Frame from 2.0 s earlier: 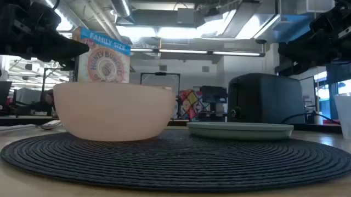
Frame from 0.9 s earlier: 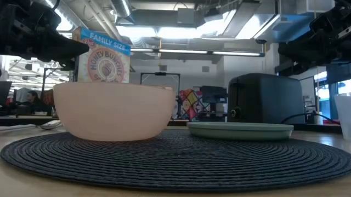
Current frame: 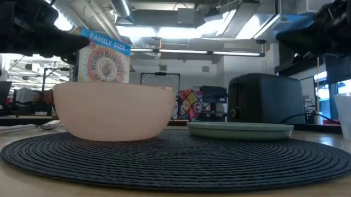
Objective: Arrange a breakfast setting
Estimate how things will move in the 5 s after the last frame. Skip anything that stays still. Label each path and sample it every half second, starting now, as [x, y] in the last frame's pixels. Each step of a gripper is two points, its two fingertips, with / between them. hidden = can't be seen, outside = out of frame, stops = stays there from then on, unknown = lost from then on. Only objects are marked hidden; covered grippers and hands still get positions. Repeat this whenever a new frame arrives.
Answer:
robot's left gripper: [89, 41]/[89, 41] [91, 37]/[91, 37] [100, 25]/[99, 21] [88, 39]/[89, 35] [58, 64]/[64, 60] [61, 62]/[73, 61] [58, 64]/[75, 62] [60, 77]/[78, 77] [62, 79]/[80, 82] [66, 85]/[84, 89] [78, 86]/[94, 88]
robot's right gripper: [277, 36]/[277, 36] [274, 39]/[274, 40] [274, 30]/[269, 41] [269, 40]/[268, 49] [268, 43]/[267, 51] [267, 49]/[268, 55] [268, 54]/[267, 60] stops

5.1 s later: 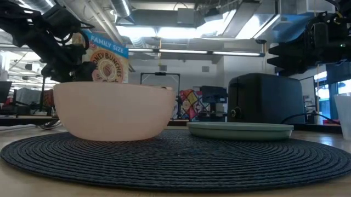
Honey Bunches of Oats cereal box: [101, 81] [104, 82] [106, 80] [110, 77] [123, 65] [132, 45] [140, 25] [143, 17] [145, 12] [144, 12] [155, 8]
robot's left gripper: [79, 87]/[94, 88] [83, 87]/[95, 87] [86, 91]/[96, 92] [92, 85]/[99, 85] [105, 65]/[108, 63] [114, 43]/[115, 39] [121, 9]/[119, 1] outside outside outside [127, 1]/outside
robot's right gripper: [268, 52]/[267, 61] [269, 47]/[267, 58] [271, 35]/[267, 50] [273, 32]/[266, 49] [271, 21]/[264, 38] [241, 27]/[240, 41] [216, 14]/[215, 29] [200, 2]/[197, 19] [183, 2]/[180, 19] [177, 11]/[176, 18] outside/[186, 3]

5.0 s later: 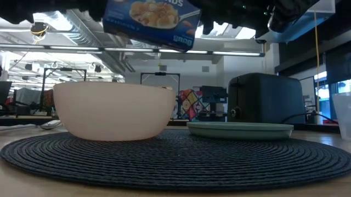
Honey Bunches of Oats cereal box: [155, 8] [156, 8] [157, 9] [151, 13] [125, 17] [108, 26] [94, 36] [81, 49] [79, 44] [80, 35] [83, 42]
robot's left gripper: [127, 1]/outside [135, 17]/[131, 2] [134, 18]/[132, 10] [123, 14]/[120, 9] [89, 18]/[77, 13] [74, 31]/[62, 29] [61, 39]/[46, 38] [52, 45]/[35, 44] [53, 37]/[35, 37] [55, 27]/[35, 27] [63, 30]/[43, 33]
robot's right gripper: outside/[186, 3] outside outside/[185, 4] outside/[185, 8] outside/[216, 11] [229, 14]/[226, 26] [229, 15]/[226, 28] [227, 18]/[226, 31] [227, 21]/[227, 33] [226, 22]/[227, 34] [223, 30]/[225, 41]

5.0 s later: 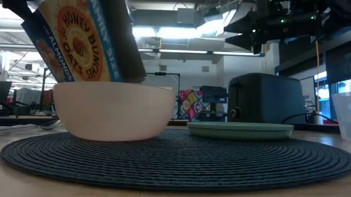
Honey Bunches of Oats cereal box: [83, 42] [90, 42] [96, 33] [96, 29] [99, 29] [102, 32] [100, 35] [104, 35] [108, 34] [111, 30] [111, 27]
robot's left gripper: [63, 30]/[43, 33] [71, 25]/[52, 29] [78, 14]/[59, 18] [82, 15]/[63, 20] [84, 11]/[65, 18] [85, 9]/[67, 17] [91, 11]/[74, 20] [93, 6]/[76, 16] [92, 3]/[76, 13] outside/[76, 11] [89, 1]/[72, 11]

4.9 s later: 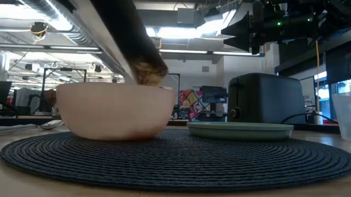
Honey Bunches of Oats cereal box: [112, 26] [106, 32] [101, 34] [100, 36] [103, 35] [105, 33] [104, 31] [102, 31] [101, 30] [101, 21] [99, 13]
robot's left gripper: outside/[75, 10] [89, 4]/[72, 14] [95, 7]/[79, 16] [92, 10]/[75, 19] [91, 11]/[74, 19] [93, 4]/[78, 14] [86, 10]/[68, 17] [81, 12]/[61, 18] [80, 12]/[61, 17] [75, 8]/[58, 12] [73, 1]/[59, 0]

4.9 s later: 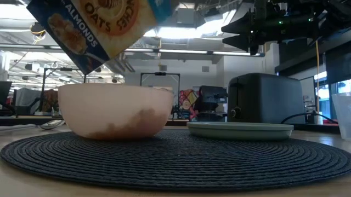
Honey Bunches of Oats cereal box: [99, 14] [102, 8] [111, 12] [113, 20] [110, 35] [109, 53] [106, 67] [99, 77] stops
robot's left gripper: [72, 4]/[57, 5] outside [89, 13]/[90, 10] [92, 28]/[98, 23] [91, 52]/[99, 47] [89, 70]/[98, 67] [87, 84]/[96, 84] [81, 99]/[92, 101] [81, 106]/[91, 108] [78, 110]/[94, 112] [73, 121]/[89, 123]
robot's right gripper: [221, 30]/[222, 41] [222, 27]/[222, 39] [223, 24]/[221, 36] [224, 23]/[221, 36] [224, 30]/[221, 42] [224, 33]/[222, 45] [225, 37]/[222, 48] [226, 42]/[223, 52] [226, 44]/[223, 54] [227, 56]/[227, 65] [228, 58]/[227, 66]

